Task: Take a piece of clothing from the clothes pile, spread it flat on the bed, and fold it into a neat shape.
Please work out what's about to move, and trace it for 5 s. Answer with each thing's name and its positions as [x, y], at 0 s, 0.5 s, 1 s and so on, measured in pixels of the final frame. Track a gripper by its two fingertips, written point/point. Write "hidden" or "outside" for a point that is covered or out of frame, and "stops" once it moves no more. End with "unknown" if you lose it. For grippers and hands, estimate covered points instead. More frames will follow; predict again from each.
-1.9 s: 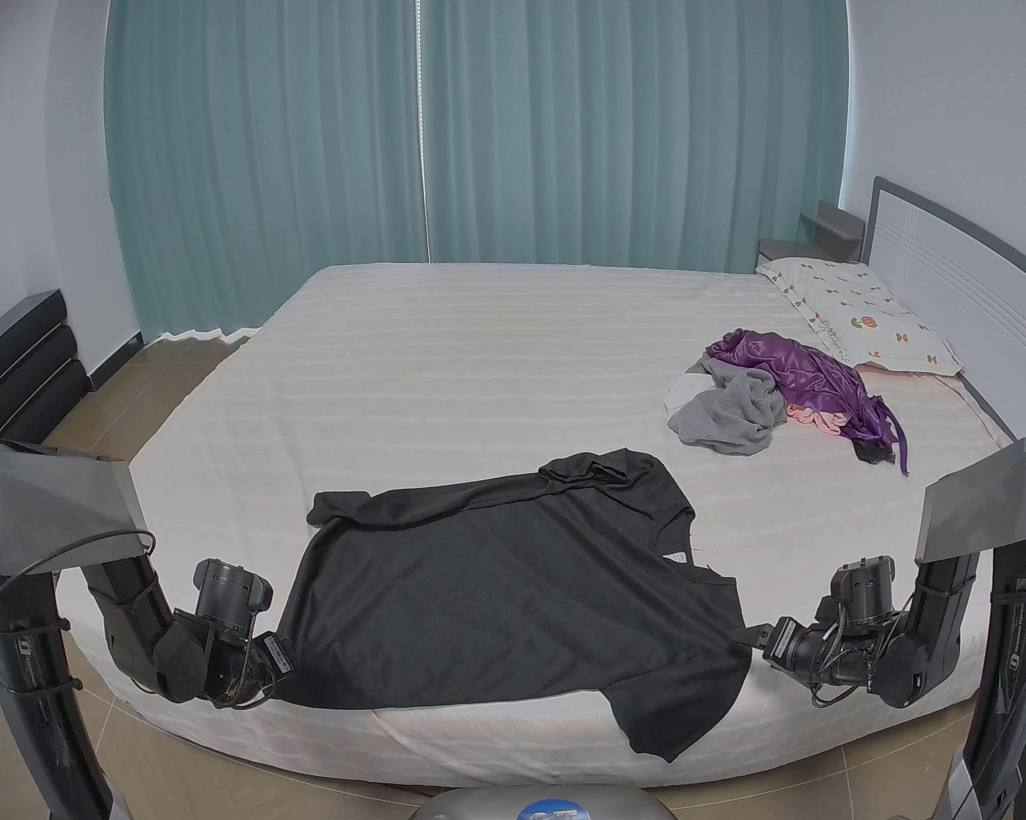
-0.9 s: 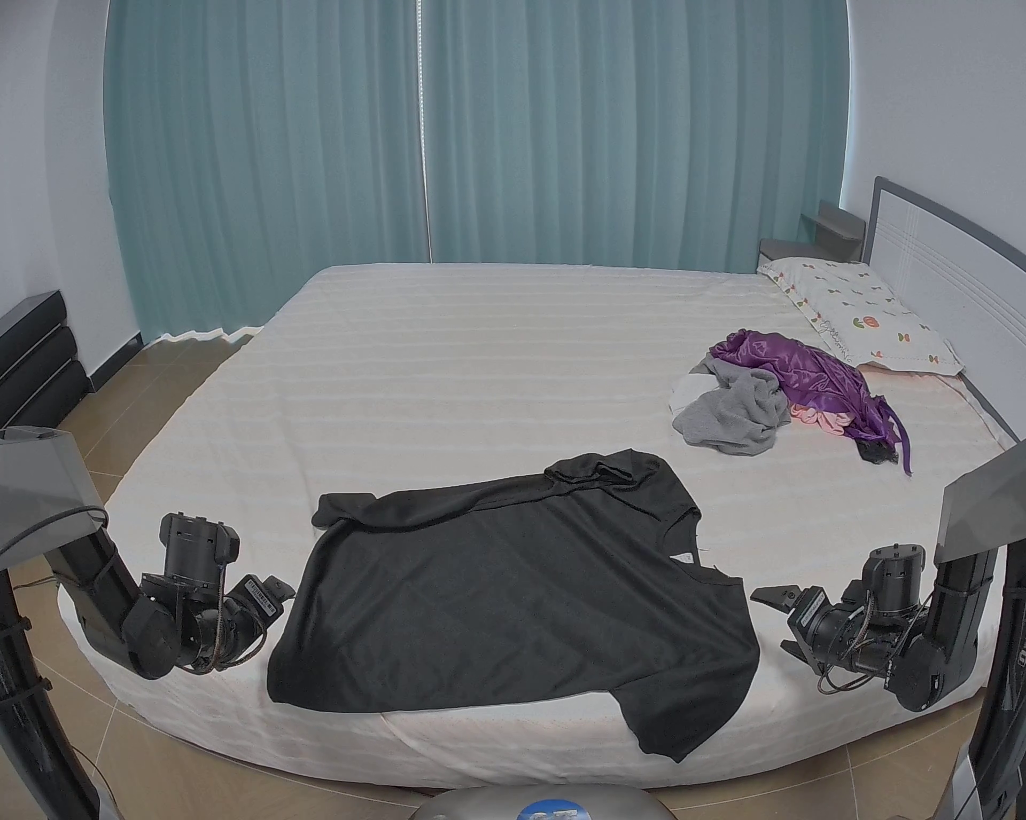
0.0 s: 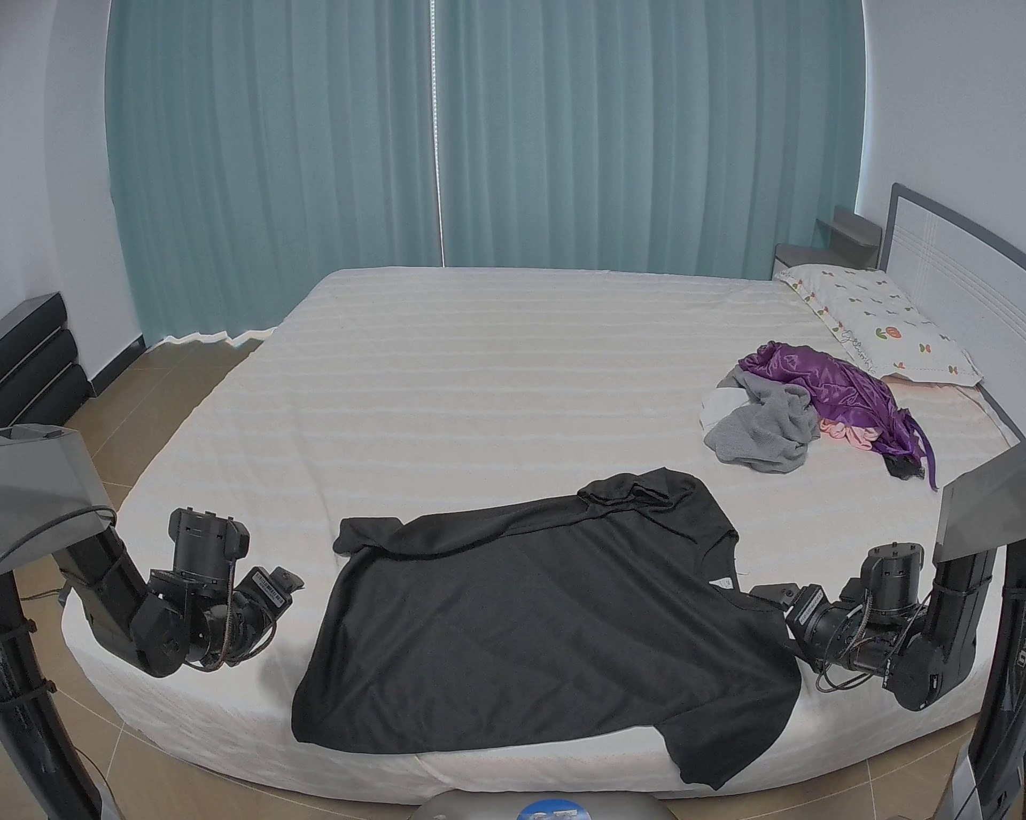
black T-shirt: [558, 623] [558, 625] [558, 626] [558, 626] [558, 626] [558, 626] [557, 626] [545, 621] [538, 616] stops
robot's left gripper: [252, 635]/[298, 583] [259, 623]/[305, 571] [300, 545]/[342, 491] [324, 536]/[366, 489] [327, 550]/[372, 508] [328, 545]/[375, 505] [345, 516]/[347, 513] [328, 471]/[330, 469] [318, 455]/[321, 453] [315, 461]/[317, 458] [302, 449]/[304, 447]
robot's right gripper: [754, 593]/[783, 641] [752, 594]/[781, 641] [752, 589]/[778, 638] [749, 590]/[773, 641] [746, 593]/[771, 643] [746, 593]/[771, 643] [746, 593]/[771, 643] [746, 594]/[771, 644] [740, 574]/[766, 623] [712, 509]/[747, 551] [694, 475]/[735, 509]

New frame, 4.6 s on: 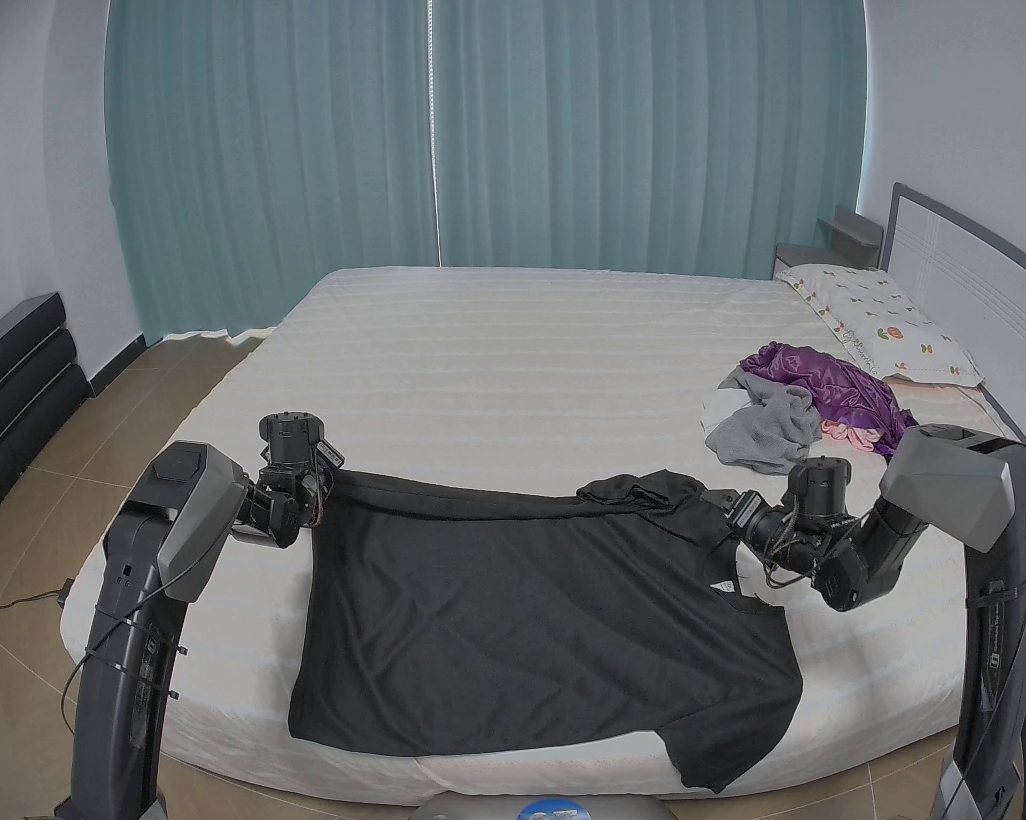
black T-shirt: [537, 615] [537, 616] [537, 617] [537, 618] [538, 618] [539, 618] [539, 616] [539, 604] [540, 593] [541, 590] [543, 600]
robot's left gripper: [313, 461]/[315, 458] [296, 445]/[298, 442] [287, 443]/[289, 441] [290, 457]/[292, 455] [297, 466]/[300, 462] [306, 501]/[344, 461] [328, 491]/[340, 479] [319, 458]/[321, 456] [310, 430]/[312, 427] [311, 440]/[313, 438] [299, 472]/[336, 433]
robot's right gripper: [706, 497]/[743, 537] [692, 473]/[733, 505] [668, 480]/[711, 505] [683, 486]/[719, 508] [714, 489]/[717, 491] [719, 486]/[722, 488] [719, 485]/[722, 487] [724, 466]/[726, 468] [725, 439]/[727, 441] [718, 447]/[721, 449] [693, 447]/[734, 475]

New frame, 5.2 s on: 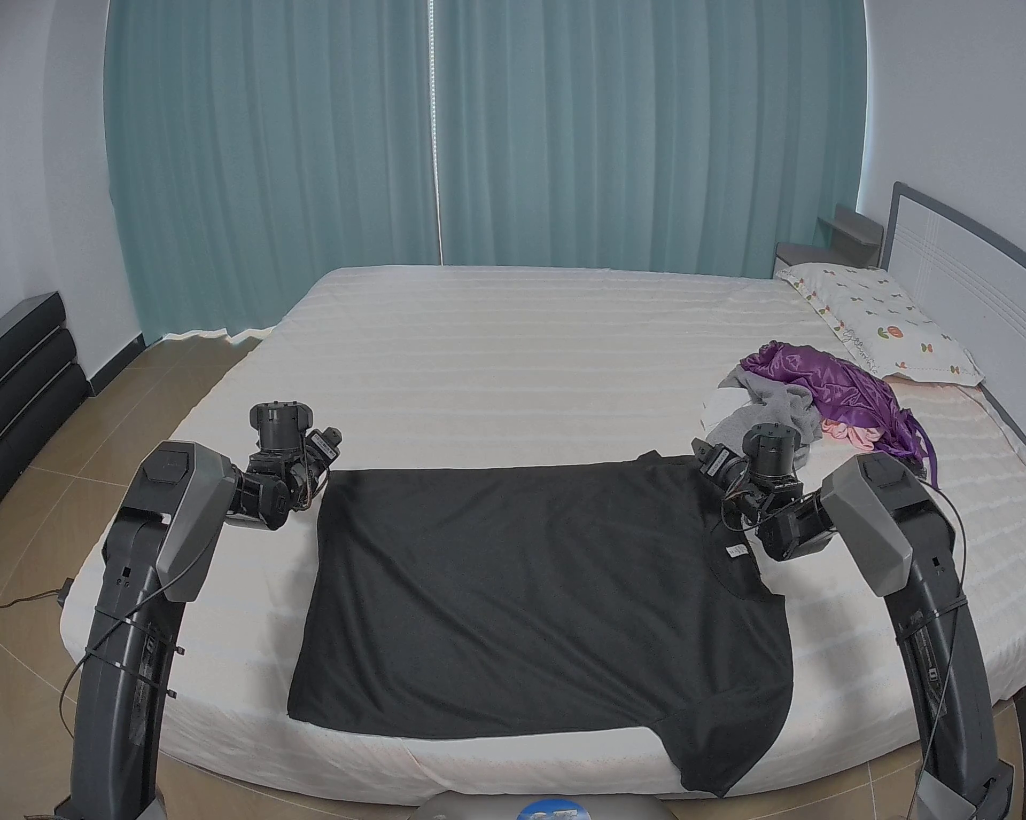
black T-shirt: [543, 604] [543, 604] [543, 604] [542, 581] [533, 573] [516, 576] stops
robot's left gripper: [295, 475]/[333, 434] [270, 514]/[311, 470] [263, 597]/[306, 544] [277, 638]/[316, 578] [278, 638]/[317, 577] [272, 670]/[320, 621] [265, 677]/[316, 637] [259, 688]/[311, 650] [269, 673]/[272, 671] [252, 676]/[255, 674] [247, 686]/[300, 652]
robot's right gripper: [700, 444]/[741, 474] [726, 489]/[768, 523] [752, 576]/[788, 620] [758, 609]/[784, 659] [757, 619]/[784, 669] [756, 622]/[783, 671] [756, 623]/[783, 672] [756, 623]/[783, 673] [757, 623]/[784, 672] [751, 641]/[786, 681] [746, 647]/[782, 687]

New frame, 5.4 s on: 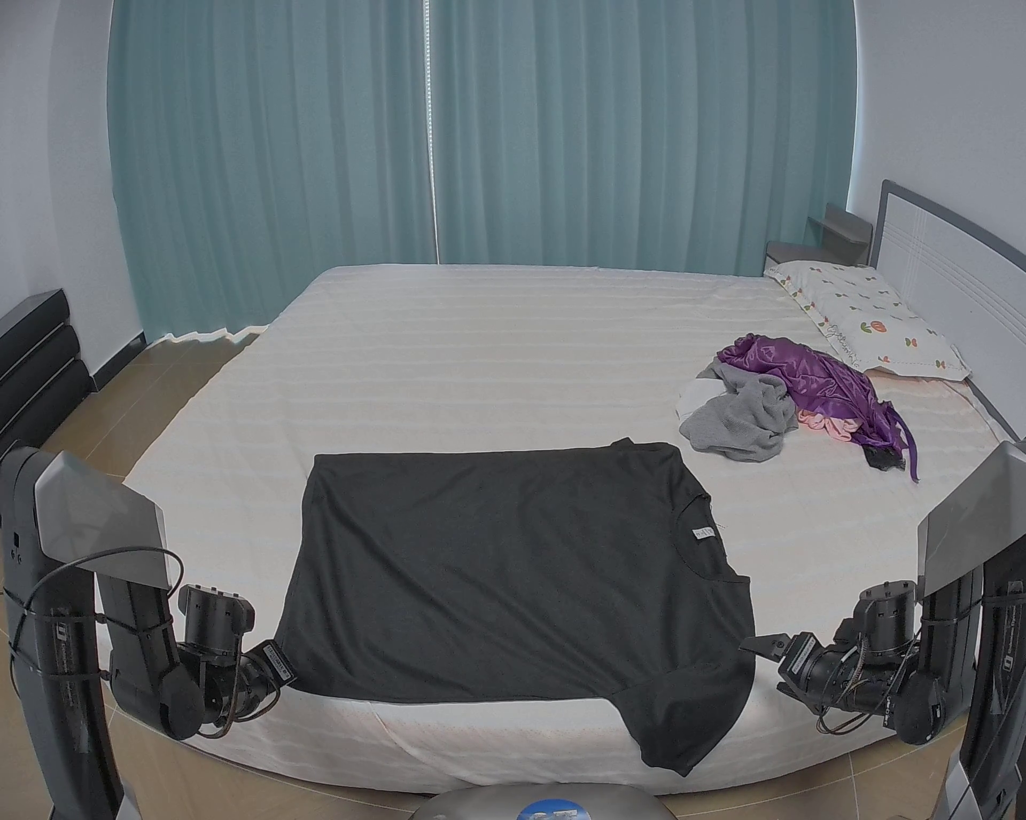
black T-shirt: [515, 578] [512, 579] [511, 580] [511, 580] [511, 581] [511, 582] [511, 582] [511, 583] [516, 585] [524, 589] [531, 597]
robot's left gripper: [272, 669]/[277, 667] [262, 683]/[265, 681] [253, 684]/[256, 683] [252, 685]/[255, 683] [243, 682]/[247, 681] [234, 679]/[237, 678] [232, 686]/[251, 679] [208, 667]/[262, 636] [205, 642]/[253, 602] stops
robot's right gripper: [745, 645]/[781, 685] [745, 649]/[782, 687] [732, 660]/[775, 690] [723, 643]/[760, 669] [751, 665]/[754, 666] [759, 668]/[761, 670] [743, 668]/[767, 684] [754, 618]/[791, 658] [761, 609]/[796, 651] stops

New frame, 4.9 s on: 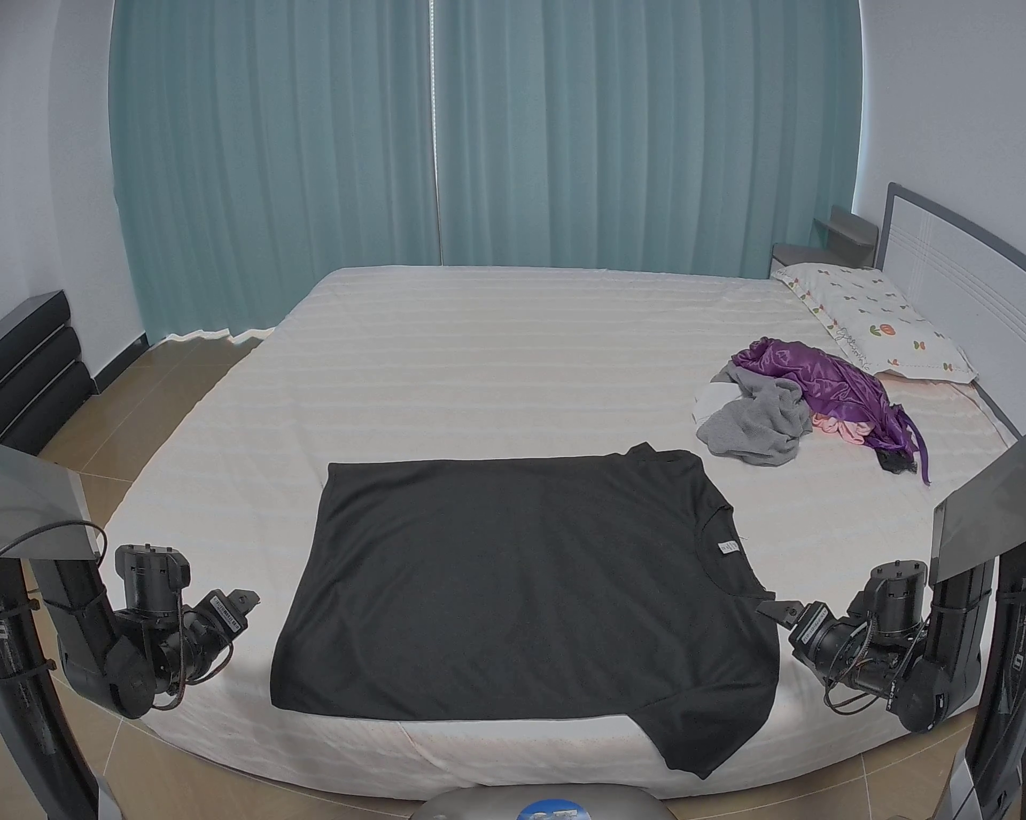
black T-shirt: [531, 593] [532, 615] [534, 633] stops
robot's left gripper: [208, 639]/[255, 597] [213, 640]/[259, 598] [232, 607]/[278, 564] [282, 508]/[325, 466] [319, 480]/[360, 442] [314, 496]/[355, 460] [327, 489]/[336, 481] [320, 472]/[322, 469] [321, 480]/[323, 478] [322, 487]/[324, 485] [323, 490]/[325, 487]
robot's right gripper: [763, 608]/[797, 651] [762, 609]/[796, 651] [761, 608]/[795, 651] [764, 601]/[791, 650] [765, 599]/[787, 652] [765, 602]/[786, 654] [765, 600]/[787, 652] [742, 546]/[771, 592] [710, 474]/[748, 514] [692, 462]/[731, 496] [710, 490]/[712, 492]

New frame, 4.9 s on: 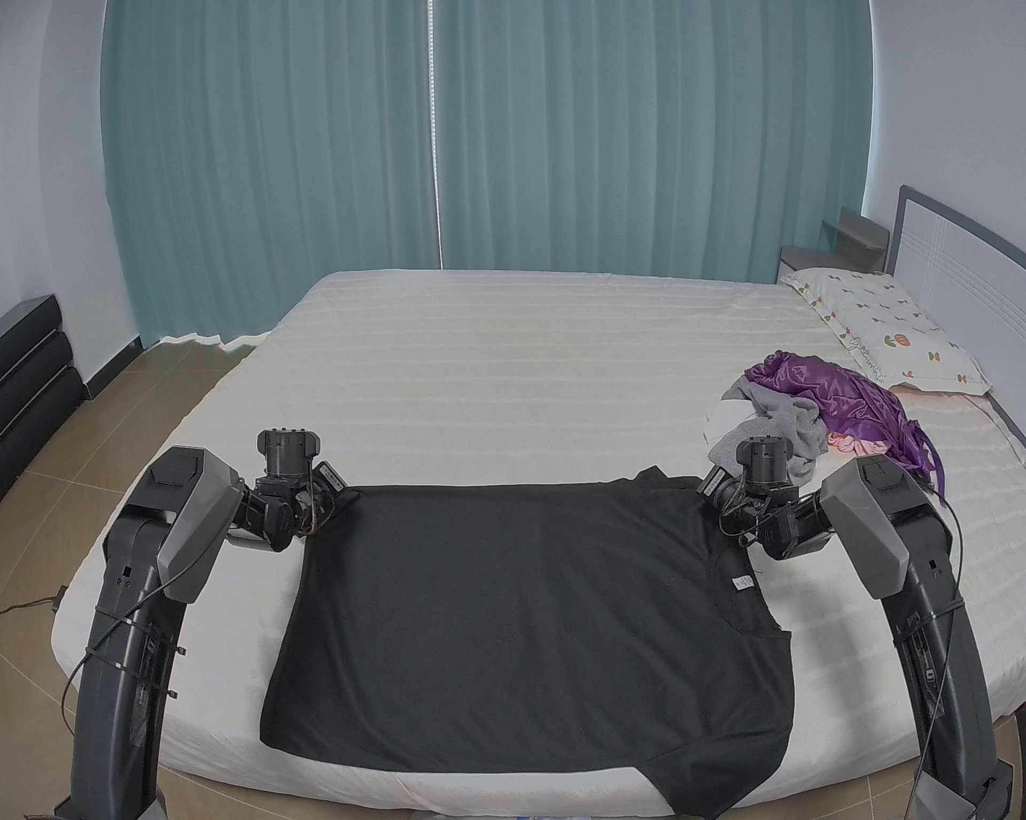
robot's left gripper: [322, 489]/[325, 487] [322, 491]/[324, 489] [322, 491]/[324, 489] [322, 487]/[325, 485] [323, 488]/[325, 485] [322, 486]/[324, 484] [320, 467]/[322, 464] [324, 466]/[326, 464] [312, 484]/[343, 454] [296, 491]/[332, 447] [279, 525]/[317, 476]
robot's right gripper: [708, 488]/[712, 492] [715, 504]/[717, 506] [713, 495]/[716, 497] [694, 457]/[735, 488] [707, 488]/[723, 500] [721, 470]/[724, 471] [726, 449]/[728, 451] [725, 456]/[727, 457] [707, 450]/[742, 480] [729, 457]/[768, 492] [745, 505]/[785, 547]

